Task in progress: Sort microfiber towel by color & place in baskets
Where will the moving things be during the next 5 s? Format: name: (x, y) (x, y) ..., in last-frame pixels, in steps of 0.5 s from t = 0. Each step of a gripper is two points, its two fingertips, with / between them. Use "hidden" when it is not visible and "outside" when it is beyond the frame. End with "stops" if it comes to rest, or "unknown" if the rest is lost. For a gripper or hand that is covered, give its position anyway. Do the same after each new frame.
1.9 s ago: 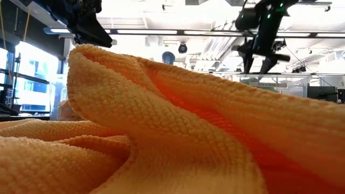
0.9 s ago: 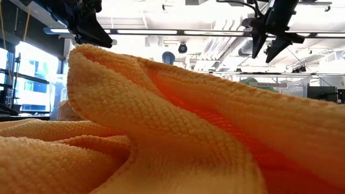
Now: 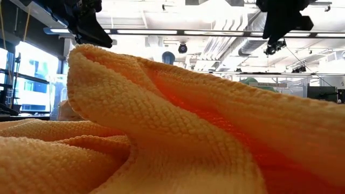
orange microfiber towel: (13, 125) (13, 125) (13, 125) (13, 125) (13, 125) (14, 124) (16, 122) (10, 102) (23, 47) (40, 61) (50, 56)
green microfiber towel: hidden hidden hidden hidden hidden hidden hidden hidden (12, 78) (40, 63) (46, 73)
robot's left gripper: (111, 46)/(112, 43) (112, 46)/(112, 42) (117, 41)/(118, 38) (92, 50)/(93, 49) (58, 70)/(59, 69) (18, 96)/(18, 104) outside outside (35, 20)/(35, 20) outside outside
robot's right gripper: (265, 40)/(269, 44) (273, 42)/(273, 42) (279, 60)/(279, 60) (291, 58)/(291, 58) (291, 58)/(291, 58) (294, 53)/(294, 53) (292, 52)/(292, 52) (289, 51)/(289, 51) (286, 51)/(286, 51) stops

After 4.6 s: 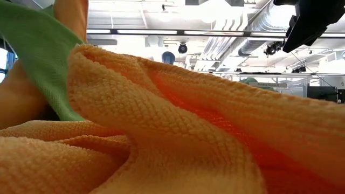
orange microfiber towel: (43, 67) (51, 54) (59, 40) (67, 26) (108, 43) (82, 53) (97, 60) hidden hidden hidden hidden
green microfiber towel: (47, 59) (46, 77) (45, 94) (43, 112) stops
robot's left gripper: outside outside outside outside (108, 6)/(108, 6) (89, 16)/(89, 16) (99, 30)/(99, 30) (93, 71)/(93, 71) (92, 106)/(93, 106) (93, 104)/(99, 104) (100, 64)/(106, 62)
robot's right gripper: (285, 51)/(285, 51) (285, 51)/(285, 51) (275, 49)/(275, 49) (257, 50)/(257, 50) (243, 47)/(243, 47) stops

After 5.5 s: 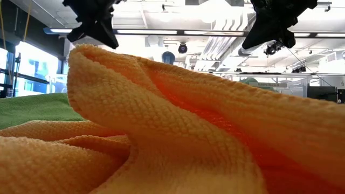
green microfiber towel: (43, 112) (43, 112) (43, 112) (43, 113) (43, 116) (69, 101) (132, 60) (187, 36) (204, 31) (210, 33) (224, 38)
robot's left gripper: (116, 48)/(117, 47) (105, 49)/(105, 49) (76, 63)/(76, 63) (74, 70)/(78, 67) (51, 104)/(59, 105) (67, 98)/(67, 98) (134, 21)/(134, 21) outside outside (189, 8)/(194, 2) (150, 38)/(153, 36)
robot's right gripper: (244, 47)/(244, 47) (250, 48)/(250, 48) (257, 49)/(257, 49) (260, 60)/(260, 60) (260, 59)/(260, 59) (258, 59)/(258, 59) (215, 5)/(215, 11) outside (207, 7)/(209, 16) (211, 16)/(211, 19) (225, 25)/(225, 25)

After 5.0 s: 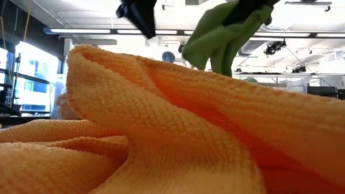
green microfiber towel: (224, 38) (244, 38) (253, 57) (259, 81) (261, 93) (261, 87) (259, 69) (260, 68) (273, 87) (276, 92) (276, 92)
robot's left gripper: (150, 38)/(153, 36) (117, 59)/(119, 57) (110, 59)/(112, 57) (113, 58)/(114, 56) (113, 58)/(114, 56) (114, 57)/(115, 55) (122, 49)/(124, 46) (125, 46)/(126, 43) (125, 46)/(126, 43) (126, 46)/(127, 43) (146, 32)/(147, 30)
robot's right gripper: (225, 25)/(225, 25) (242, 19)/(242, 20) (253, 62)/(253, 62) (255, 90)/(255, 90) (258, 115)/(261, 115) (250, 102)/(259, 102) (249, 68)/(257, 69) (245, 64)/(256, 65) (244, 64)/(257, 65) (253, 48)/(255, 49) (263, 17)/(263, 17)

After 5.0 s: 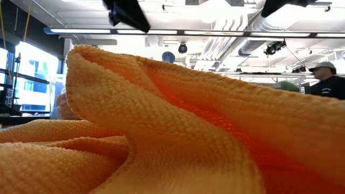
orange microfiber towel: hidden hidden hidden hidden hidden hidden hidden hidden (280, 67) (287, 81) (295, 98)
robot's left gripper: (146, 32)/(147, 30) (179, 10)/(180, 7) (179, 4)/(181, 0) (180, 1)/outside outside (182, 6)/(184, 2) (186, 7)/outside outside outside (133, 39)/(133, 34) (123, 43)/(124, 37)
robot's right gripper: (263, 17)/(263, 17) outside outside outside outside outside outside outside outside (296, 52)/(304, 58) (280, 86)/(285, 88)

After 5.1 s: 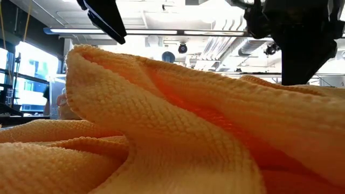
orange microfiber towel: (296, 101) (296, 101) (296, 101) (289, 82) (280, 58) (271, 34) (291, 58) (318, 94) stops
robot's left gripper: (123, 43)/(124, 37) (123, 43)/(124, 37) (124, 43)/(124, 36) (125, 42)/(125, 34) (125, 42)/(125, 34) (125, 42)/(126, 34) (125, 42)/(125, 34) (124, 42)/(125, 34) (125, 41)/(124, 34) (123, 43)/(116, 35) (101, 52)/(93, 43)
robot's right gripper: (284, 94)/(288, 96) (268, 41)/(268, 41) (264, 47)/(268, 50) (288, 93)/(293, 95) (291, 92)/(291, 92) outside outside outside (331, 47)/(342, 52) (229, 40)/(239, 54) (208, 104)/(221, 106)

